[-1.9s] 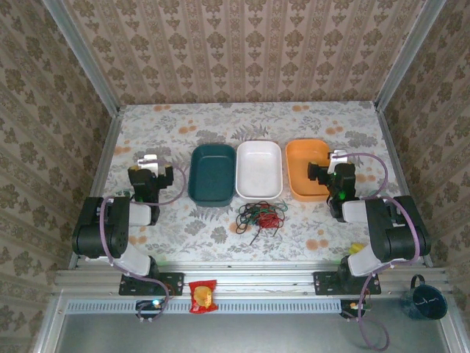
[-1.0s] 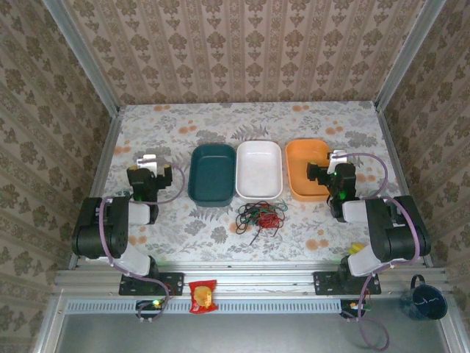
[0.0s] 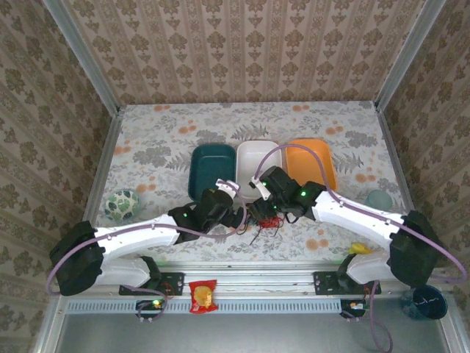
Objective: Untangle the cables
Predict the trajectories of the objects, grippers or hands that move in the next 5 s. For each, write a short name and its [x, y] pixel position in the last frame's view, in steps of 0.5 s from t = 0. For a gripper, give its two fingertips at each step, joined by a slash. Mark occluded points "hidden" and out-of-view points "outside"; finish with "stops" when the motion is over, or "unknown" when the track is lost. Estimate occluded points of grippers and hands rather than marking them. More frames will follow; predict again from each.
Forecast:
white tray: [258, 170] [258, 170] [259, 169] [259, 165] [259, 162] stops
red cable: [269, 218] [270, 219] [272, 217] [278, 205] [283, 193] [292, 182] [306, 174] [321, 149] [317, 152] [308, 170] [307, 175]
red cable: [270, 220] [271, 221] [273, 220] [273, 213] [273, 206] [273, 203] [272, 207] stops
red cable: [269, 221] [271, 221] [272, 221] [272, 214] [272, 206] [272, 203] [272, 207] stops
red cable: [268, 220] [269, 221] [270, 220] [270, 213] [270, 207] [269, 204] [269, 207] stops
green cables: [262, 213] [263, 213] [264, 212] [264, 208] stops
black cables: [251, 219] [253, 220] [255, 219] [255, 216] [256, 212] [255, 210] [253, 210] stops
robot's left gripper: [219, 194]/[243, 207] [220, 202]/[243, 217] [234, 201]/[255, 219] [248, 209]/[252, 213] [245, 205]/[245, 206] [236, 206]/[237, 206] [231, 206]/[232, 206] [227, 206]/[227, 206] [230, 203]/[230, 204] [231, 201]/[231, 201] [232, 200]/[232, 200]
robot's right gripper: [255, 208]/[265, 201] [258, 214]/[265, 210] [263, 203]/[264, 203] [276, 180]/[276, 180] [303, 162]/[303, 162] [334, 142]/[334, 143] [356, 123]/[356, 123] [366, 87]/[367, 87] [336, 101]/[336, 101] [308, 150]/[309, 150] [313, 174]/[314, 174]

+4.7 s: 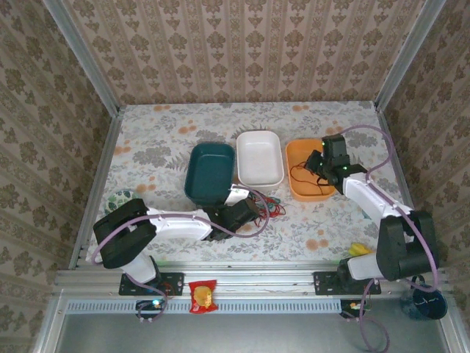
red cable: [306, 176] [307, 174] [308, 172] [308, 171] [308, 171] [308, 171] [308, 171] [308, 171] [309, 169] [309, 167] [310, 165]
red cable: [271, 208] [271, 208] [271, 208] [271, 208] [271, 207] [272, 206] [275, 202] [284, 193] [288, 185] [289, 176] [289, 167]
red cable: [269, 208] [269, 208] [269, 208] [269, 208] [269, 207] [269, 206] [272, 205] [277, 201] [281, 200] [285, 200] [289, 199]
red cable: [267, 208] [267, 208] [267, 208] [267, 208] [267, 207] [267, 207] [269, 206] [272, 203] [276, 202] [280, 202] [284, 202]
robot's left gripper: [231, 201]/[232, 201] [232, 200]/[232, 200] [232, 200]/[232, 200] [232, 199]/[233, 199] [232, 199]/[233, 199] [232, 199]/[233, 199] [230, 200]/[231, 200] [225, 200]/[225, 200] [218, 201]/[218, 201] [222, 200]/[222, 200] [251, 188]/[269, 201]
robot's right gripper: [312, 161]/[312, 161] [309, 170]/[317, 176] [312, 160]/[324, 166] [265, 203]/[275, 202] [274, 211]/[281, 210] [277, 212]/[278, 212] [292, 193]/[293, 193] [311, 181]/[312, 181] [339, 164]/[339, 165] [332, 143]/[333, 143] [297, 146]/[297, 146]

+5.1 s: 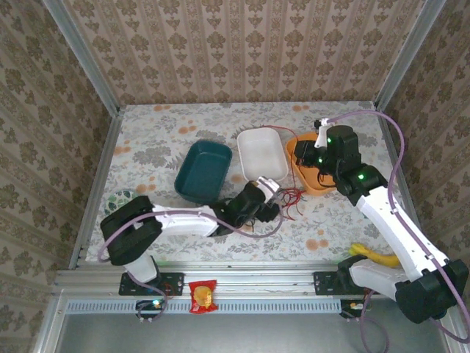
red cable: [289, 165] [304, 161] [319, 156] [345, 150] [360, 123] [364, 88] [334, 137] [318, 163] [317, 168] stops
red cable: [289, 199] [287, 199] [285, 199] [281, 199] stops
red cable: [285, 202] [282, 202] [279, 202] stops
black cables: [250, 211] [247, 210] [244, 210] [242, 210] stops
robot's left gripper: [261, 187]/[278, 201] [288, 188]/[302, 205] [287, 197]/[288, 198] [272, 196]/[272, 196] [268, 198]/[268, 198] [268, 198]/[268, 198] stops
robot's right gripper: [297, 145]/[297, 145] [306, 139]/[307, 139] [326, 137]/[326, 137] [370, 134]/[371, 134] [374, 107]/[375, 108] [377, 77]/[378, 77] [341, 139]/[342, 140] [320, 168]/[321, 169] [313, 170]/[320, 174] [322, 153]/[335, 160] [282, 182]/[293, 184]

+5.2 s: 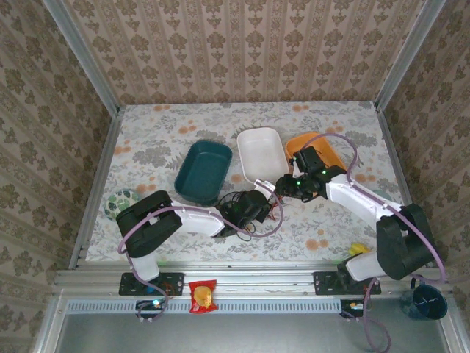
red cable: [278, 200] [279, 199] [282, 194] [299, 177] [314, 165] [333, 157] [363, 150] [345, 137] [325, 144] [310, 174] [312, 174]
red cable: [275, 204] [275, 204] [276, 202] [280, 193] [283, 188] [283, 191] [281, 203] stops
green cables: [262, 204] [262, 204] [263, 204] [268, 200] stops
robot's left gripper: [265, 196]/[265, 196] [265, 196]/[265, 196] [265, 196]/[265, 196] [263, 194]/[263, 194] [262, 195]/[262, 195] [259, 195]/[259, 195] [243, 195]/[243, 196] stops
robot's right gripper: [279, 190]/[288, 192] [282, 193]/[290, 195] [291, 191]/[292, 191] [319, 169]/[319, 169] [359, 137]/[359, 137] [374, 134]/[375, 135] [381, 130]/[381, 131] [368, 105]/[369, 105] [346, 117]/[347, 117] [323, 155]/[324, 155] [327, 163]/[328, 163]

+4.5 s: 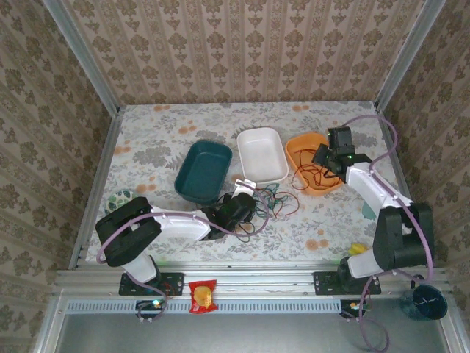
red cable: [281, 203] [281, 203] [281, 203] [281, 203] [281, 203] [281, 203] [281, 203] [281, 203] [281, 201] [291, 184] [317, 163]
robot's left gripper: [246, 194]/[246, 194] [246, 195]/[246, 195] [246, 195]/[246, 195] [246, 195]/[246, 195] [247, 194]/[247, 194] [247, 195]/[247, 195] [247, 195]/[248, 195] [247, 195]/[248, 195] [246, 195]/[249, 196] [244, 196]/[251, 200] [242, 195]/[254, 200]
robot's right gripper: [323, 155]/[324, 156] [328, 163]/[328, 163] [348, 145]/[348, 146] [340, 150]/[341, 150] [325, 167]/[326, 168] [313, 171]/[326, 175] [284, 182]/[296, 184] [276, 204]/[285, 203] [284, 202]/[284, 202] [294, 171]/[295, 171] [335, 142]/[336, 143]

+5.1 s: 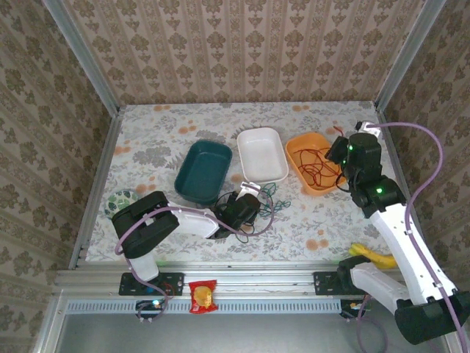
red cable: [323, 159] [313, 165] [311, 162] [319, 142] [316, 159] [314, 169] stops
robot's left gripper: [242, 194]/[254, 200] [242, 194]/[255, 200] [242, 194]/[255, 200] [242, 194]/[255, 200] [241, 194]/[255, 200] [241, 194]/[255, 200] [243, 178]/[261, 186] [233, 179]/[251, 186] [233, 188]/[250, 195] [240, 188]/[257, 197] [244, 181]/[260, 190]
robot's right gripper: [340, 139]/[340, 140] [331, 144]/[331, 144] [337, 145]/[338, 145] [343, 128]/[344, 128] [325, 142]/[326, 142] [316, 160]/[316, 161] [314, 151]/[327, 159] [269, 176]/[281, 176] [266, 192]/[272, 192] [272, 192]/[273, 192] [279, 182]/[280, 182]

